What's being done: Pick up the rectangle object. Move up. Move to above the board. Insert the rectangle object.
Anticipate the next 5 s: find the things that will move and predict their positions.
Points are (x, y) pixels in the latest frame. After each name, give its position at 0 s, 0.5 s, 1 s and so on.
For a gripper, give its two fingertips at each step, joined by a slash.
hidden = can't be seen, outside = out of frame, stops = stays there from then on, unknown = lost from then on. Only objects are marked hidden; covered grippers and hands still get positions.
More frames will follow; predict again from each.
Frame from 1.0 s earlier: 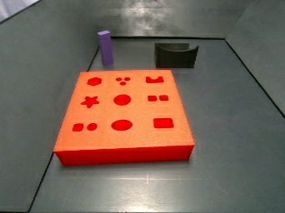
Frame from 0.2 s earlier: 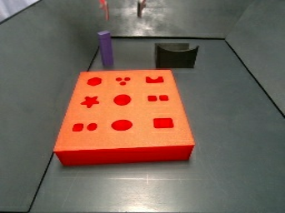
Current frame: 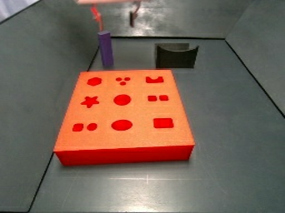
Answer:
purple rectangular block: (106, 48) (106, 48) (106, 48) (106, 47) (106, 48) (106, 41) (101, 26) (96, 12) (93, 0) (101, 0) (114, 0)
gripper: (131, 27)/(104, 30) (116, 35)/(91, 40) (118, 42)/(94, 47) (112, 41)/(101, 44) (112, 43)/(102, 45) (112, 36)/(101, 39) (108, 20)/(97, 22) outside outside outside outside

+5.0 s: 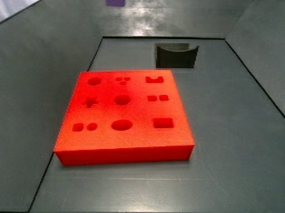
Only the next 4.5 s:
purple rectangular block: (114, 0) (128, 0) (147, 16) (169, 43) (181, 81) (174, 93) (169, 99) (163, 106) (157, 114) (152, 120)
orange board with shaped holes: (125, 113) (125, 113) (125, 113) (125, 113) (125, 113) (125, 113) (125, 113) (122, 113) (119, 113) (116, 113)
gripper: outside outside outside (187, 31)/(160, 34) (196, 81)/(171, 83) (188, 88)/(164, 89) (180, 95)/(158, 96) (180, 96)/(158, 98) (169, 107)/(147, 108) (164, 120)/(143, 121)

